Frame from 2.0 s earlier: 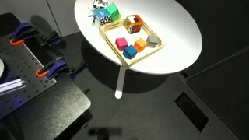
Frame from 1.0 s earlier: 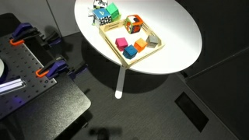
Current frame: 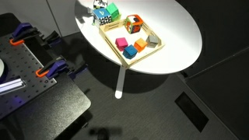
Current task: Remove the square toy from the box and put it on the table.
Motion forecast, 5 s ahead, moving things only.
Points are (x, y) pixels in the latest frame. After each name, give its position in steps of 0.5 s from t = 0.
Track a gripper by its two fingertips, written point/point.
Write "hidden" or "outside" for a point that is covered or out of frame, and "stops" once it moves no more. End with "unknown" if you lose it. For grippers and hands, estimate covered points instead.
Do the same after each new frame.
black robot gripper: outside outside outside outside outside outside outside outside outside (132, 4)/(142, 14) (131, 9)/(141, 19)

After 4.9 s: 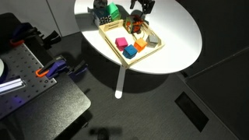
colorful orange soft cube toy: (133, 24) (133, 24) (133, 24) (133, 23) (135, 15) (138, 8) (135, 3) (130, 5) (127, 7) (125, 10) (125, 10)
black robot gripper: (131, 8)/(142, 18) (130, 13)/(141, 22) (130, 16)/(140, 25) (132, 17)/(137, 22) (134, 9)/(139, 14) (136, 1)/(141, 6) (133, 0)/(139, 2) (128, 0)/(134, 4) (126, 0)/(134, 4) (125, 0)/(135, 4) outside

